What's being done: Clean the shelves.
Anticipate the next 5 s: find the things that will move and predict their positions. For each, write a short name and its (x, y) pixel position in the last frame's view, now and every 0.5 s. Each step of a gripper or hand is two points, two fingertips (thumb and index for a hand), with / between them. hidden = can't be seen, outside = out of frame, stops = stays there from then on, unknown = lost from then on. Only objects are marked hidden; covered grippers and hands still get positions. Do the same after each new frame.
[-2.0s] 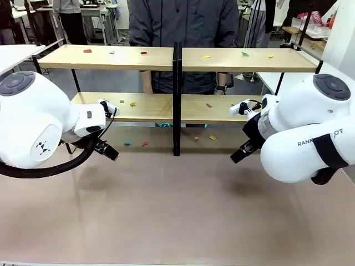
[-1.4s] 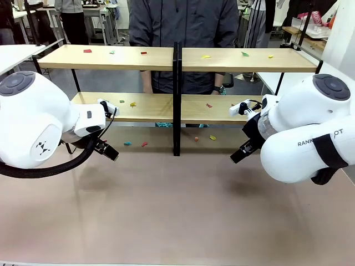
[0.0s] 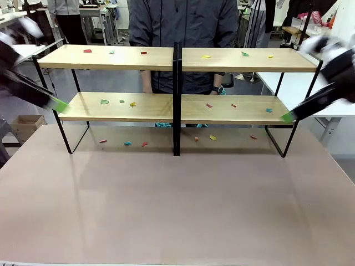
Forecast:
turquoise microfiber duster: (163, 117) (163, 117) (163, 117) (168, 103) (182, 41) (163, 9) (150, 9) (137, 8) (119, 9) (120, 15) (121, 20)
hand on the left: (155, 110)/(153, 116) (155, 110)/(153, 116) (155, 110)/(153, 116) (157, 98)/(155, 105) (163, 40)/(167, 47) (166, 2)/(172, 9) (154, 6)/(164, 13) (142, 10)/(156, 18) (133, 16)/(150, 24) (133, 21)/(151, 28) (134, 26)/(151, 31)
robot's left gripper: (64, 110)/(52, 97) outside outside (8, 59)/(0, 57) (6, 61)/outside (9, 62)/outside (9, 62)/outside (9, 62)/outside (9, 62)/outside (9, 62)/outside (36, 35)/(33, 58)
robot's right gripper: (302, 109)/(284, 120) outside outside outside/(348, 86) (350, 70)/(330, 81) (349, 46)/(329, 52) stops

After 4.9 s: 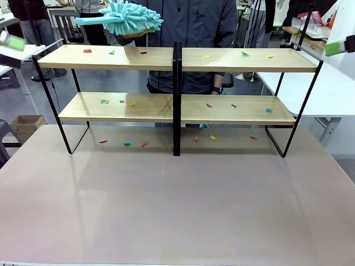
turquoise microfiber duster: (121, 19) (121, 20) (121, 21) (120, 22) (120, 22) (121, 19) (81, 12) (12, 2) hidden hidden hidden
turquoise microfiber duster: (204, 117) (204, 117) (204, 117) (206, 117) (208, 117) (212, 118) (215, 118) (218, 119) (218, 120) (219, 120) hidden
hand on the left: (134, 25)/(151, 30) (134, 26)/(151, 31) (134, 27)/(151, 31) (134, 27)/(152, 32) (136, 27)/(153, 32) (138, 26)/(155, 31) (147, 58)/(156, 64) (160, 111)/(156, 119) (158, 118)/(155, 125) (167, 119)/(165, 126) (181, 107)/(180, 114)
hand on the right: (208, 108)/(210, 115) (208, 108)/(210, 115) (209, 108)/(211, 115) (210, 109)/(212, 116) (212, 109)/(214, 116) (215, 110)/(217, 117) (220, 111)/(222, 119) (224, 114)/(226, 121) (225, 120)/(227, 126) (225, 120)/(227, 126) (213, 108)/(214, 115)
robot's left gripper: (25, 47)/(22, 64) outside/(63, 37) outside/(86, 31) outside/(101, 36) (103, 4)/(104, 29) (108, 17)/(108, 22) (100, 11)/(100, 17) outside outside outside outside

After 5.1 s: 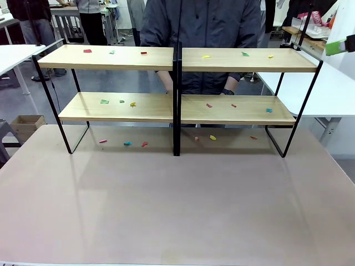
turquoise microfiber duster: hidden hidden (30, 69) (35, 104) (40, 139) (59, 150) (88, 139) (108, 129) (122, 121) (136, 114) (133, 110)
turquoise microfiber duster: hidden (197, 85) (205, 11) (176, 22) (148, 33) (113, 33) (89, 31) (96, 32) (125, 35) (153, 38) (179, 108)
wide red paper scrap: (88, 51) (88, 51) (88, 51) (88, 51) (88, 51) (88, 51) hidden hidden hidden hidden (54, 129)
pale green paper scrap: (112, 53) (112, 53) (112, 53) (112, 53) (112, 53) (105, 52) hidden hidden hidden hidden (63, 126)
red paper strip: (144, 53) (144, 53) (144, 53) (140, 53) (137, 53) hidden hidden hidden hidden (75, 139) (75, 139)
hand on the left: (184, 104)/(183, 112) (181, 55)/(179, 62) (184, 16)/(182, 23) (168, 14)/(164, 19) (153, 12)/(147, 14) (131, 15)/(124, 14) (111, 15)/(103, 11) (111, 18)/(104, 17) (125, 25)/(120, 28) (139, 31)/(136, 38) (168, 88)/(165, 93)
hand on the right: (211, 105)/(211, 113) (234, 108)/(235, 115) (226, 104)/(228, 111) (224, 104)/(226, 111) (222, 105)/(224, 112) (221, 105)/(223, 113) (220, 106)/(222, 113) (221, 106)/(223, 113) (223, 106)/(225, 113) (225, 105)/(227, 113) (230, 106)/(232, 113)
robot's left gripper: outside outside outside outside outside (25, 170)/(23, 171) (92, 160)/(89, 162) (87, 147)/(84, 148) (119, 135)/(115, 136) (135, 134)/(131, 135) (130, 128)/(126, 128)

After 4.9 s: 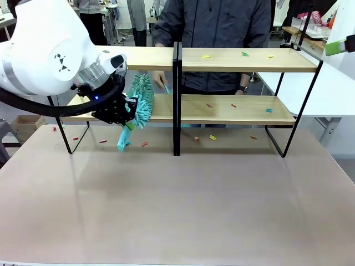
turquoise microfiber duster: (136, 110) (116, 110) (82, 112) (65, 109) (83, 113) (68, 138) (37, 107) (8, 16) (7, 12) stops
turquoise microfiber duster: (180, 106) (175, 115) (172, 117) hidden (174, 116) (193, 68) (200, 33) (196, 36) (234, 38) (267, 39) (281, 39)
long yellow paper scrap: (206, 57) (206, 57) (206, 57) (206, 57) (206, 57) (206, 57) (206, 57) (206, 57) (244, 58) (284, 69) (298, 124)
triangular green paper scrap: (245, 54) (245, 54) (245, 54) (245, 54) (245, 54) (245, 54) (245, 54) (245, 54) (245, 54) hidden (298, 142)
small yellow paper scrap: (271, 57) (271, 57) (271, 57) (271, 57) (271, 57) (271, 57) (271, 57) (271, 57) (271, 57) hidden (299, 138)
large green paper scrap: hidden hidden hidden (30, 160) (27, 166) hidden hidden (27, 167) stops
hand on the left: (167, 85)/(164, 90) (171, 100)/(168, 107) (167, 111)/(165, 119) (168, 117)/(166, 123) (171, 104)/(169, 112) (181, 58)/(178, 65) (192, 20)/(187, 25) (207, 15)/(199, 16) (234, 17)/(228, 22) (257, 21)/(252, 28) (263, 21)/(259, 29)
hand on the right: (230, 106)/(231, 113) (230, 109)/(232, 116) (230, 114)/(232, 121) (232, 118)/(234, 125) (234, 112)/(236, 119) (239, 110)/(241, 117) (241, 108)/(243, 115) (241, 107)/(242, 114) (242, 107)/(244, 114) stops
robot's left gripper: (131, 128)/(128, 129) (114, 128)/(110, 128) (78, 137)/(74, 138) (69, 124)/(65, 125) (78, 131)/(74, 131) (49, 161)/(45, 160) outside outside outside outside outside

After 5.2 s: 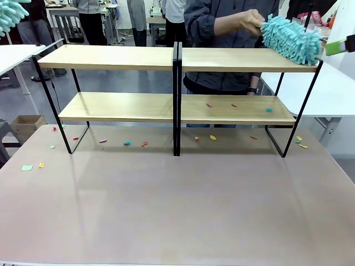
turquoise microfiber duster: (7, 14) (10, 21) (72, 187) (95, 189) (118, 186) (172, 168) (207, 149) (215, 137) (208, 130) (199, 119) (211, 115)
turquoise microfiber duster: (287, 39) (241, 53) (168, 117) hidden (169, 112) (161, 90) (153, 68) hidden hidden (125, 125) (103, 123)
hand on the left: (265, 22)/(262, 29) (219, 48)/(216, 54) (170, 104)/(167, 111) (166, 113)/(163, 121) (165, 104)/(162, 110) (157, 71)/(153, 76) (150, 48)/(145, 52) outside outside outside outside
hand on the right: (245, 108)/(246, 115) (243, 109)/(246, 116) (234, 111)/(236, 119) (230, 116)/(233, 123) (229, 114)/(231, 121) (227, 107)/(229, 114) (225, 104)/(226, 111) (221, 103)/(223, 110) stops
robot's left gripper: outside outside outside (6, 228)/(7, 226) (37, 226)/(38, 224) (176, 198)/(172, 198) (188, 191)/(184, 191) (203, 168)/(199, 169) (207, 160)/(203, 161) (204, 133)/(200, 134) (210, 131)/(207, 132)

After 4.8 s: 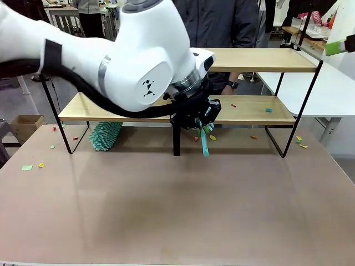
turquoise microfiber duster: (201, 114) (227, 116) (241, 118) (251, 120) (248, 125) (244, 129) (229, 129) (166, 109) (129, 97) stops
turquoise microfiber duster: (111, 124) (91, 122) (107, 117) (120, 114) hidden hidden hidden hidden (176, 103) (185, 97) (188, 118)
red paper strip: (75, 139) hidden hidden (62, 138) stops
small red paper scrap: (234, 105) hidden hidden hidden hidden hidden (282, 160) stops
blue paper scrap: (269, 110) (269, 110) (270, 111) (270, 115) (269, 131) (267, 148) (266, 161) stops
hand on the left: outside (114, 91)/(106, 93) (126, 91)/(119, 92) (135, 91)/(129, 91) outside outside outside outside outside outside (199, 93)/(192, 94)
hand on the right: (219, 101)/(221, 109) outside outside outside outside outside (234, 112)/(236, 120) (234, 112)/(236, 119) (233, 111)/(235, 118) (237, 107)/(239, 114) (244, 104)/(246, 111)
robot's left gripper: (206, 131)/(202, 132) (231, 136)/(227, 137) (243, 132)/(239, 132) (239, 141)/(235, 140) (222, 146)/(220, 144) (210, 142)/(208, 141) (185, 152)/(183, 151) (115, 143)/(114, 142) (115, 143)/(114, 142) (115, 143)/(114, 142) (72, 117)/(71, 117)

